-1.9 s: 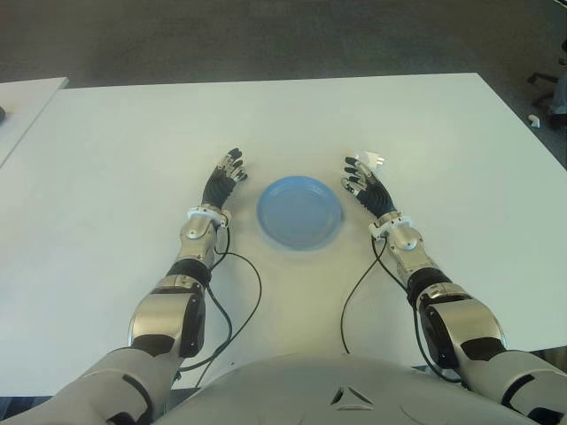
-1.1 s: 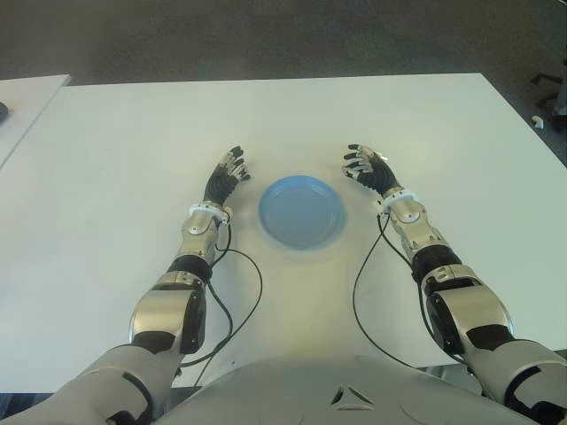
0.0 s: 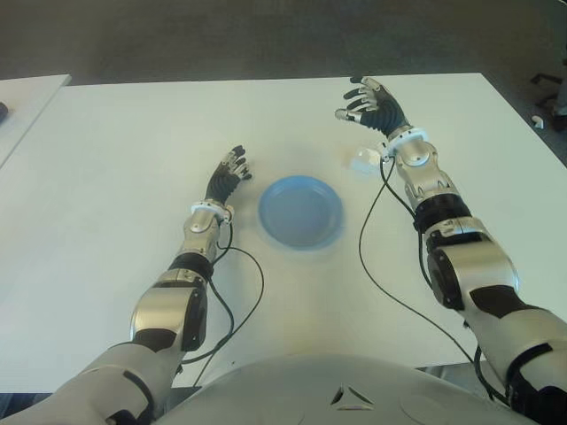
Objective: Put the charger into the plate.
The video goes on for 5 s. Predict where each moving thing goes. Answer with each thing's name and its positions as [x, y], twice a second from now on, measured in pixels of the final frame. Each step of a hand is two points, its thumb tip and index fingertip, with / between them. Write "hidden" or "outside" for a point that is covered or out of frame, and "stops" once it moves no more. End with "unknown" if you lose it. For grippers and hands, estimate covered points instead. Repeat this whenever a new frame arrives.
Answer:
white charger: [367, 162] [367, 162] [367, 162] [366, 163] [365, 164] [365, 166] [369, 172] [381, 179] [394, 188] [390, 198] [387, 206]
right robot hand: [337, 112]/[351, 80] [338, 139]/[353, 106] [343, 157]/[356, 130] [345, 167]/[358, 142] [348, 174]/[359, 147] [352, 181]/[361, 152] [364, 185]/[364, 156] [381, 192]/[372, 164] [395, 203]/[383, 175] [389, 214]/[378, 186] [381, 227]/[373, 191]

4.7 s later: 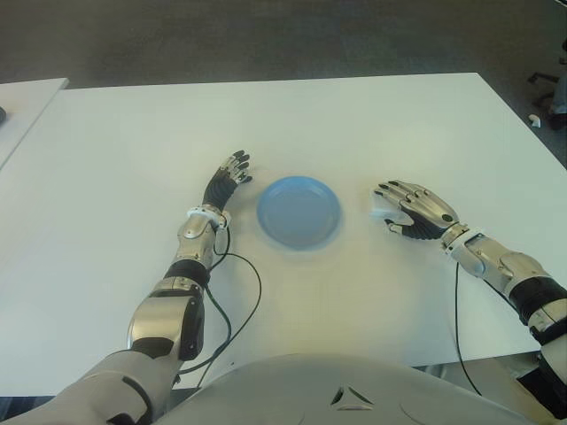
right robot hand: [385, 220]/[375, 191] [377, 232]/[372, 191] [377, 219]/[373, 180] [377, 206]/[373, 169] [379, 198]/[377, 165] [381, 203]/[381, 173] [376, 215]/[376, 185] [372, 223]/[373, 186] [369, 228]/[370, 188] stops

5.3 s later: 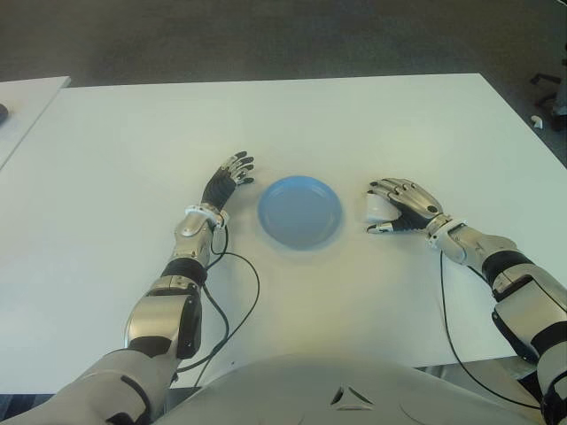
white charger: [383, 207] [382, 205] [381, 204] [381, 202] [366, 186] [347, 167] [328, 149] [315, 152] [304, 164] [292, 189] [285, 208]
left robot hand: [253, 180]/[246, 152] [255, 179]/[248, 152] [256, 178]/[250, 152] [256, 177]/[249, 151] [255, 176]/[247, 150] [254, 175]/[245, 148] [253, 174]/[243, 146] [252, 172]/[241, 146] stops
right robot hand: [368, 230]/[368, 191] [368, 227]/[372, 189] [368, 224]/[375, 188] [368, 222]/[376, 186] [352, 207]/[360, 170] [333, 190]/[340, 150] [315, 173]/[321, 130] [305, 176]/[309, 134] [296, 185]/[297, 142] [296, 195]/[282, 145] [300, 187]/[286, 141]

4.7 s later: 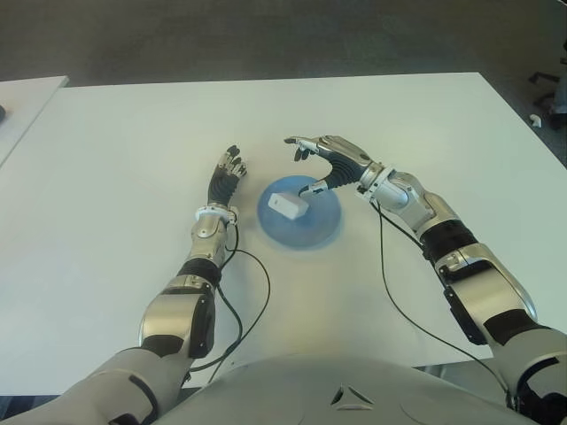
right robot hand: [299, 193]/[284, 141] [301, 183]/[287, 141] [307, 174]/[292, 127] [346, 126]/[354, 88] [351, 148]/[366, 121] [348, 165]/[366, 139] [344, 177]/[360, 152] [343, 179]/[357, 155] stops

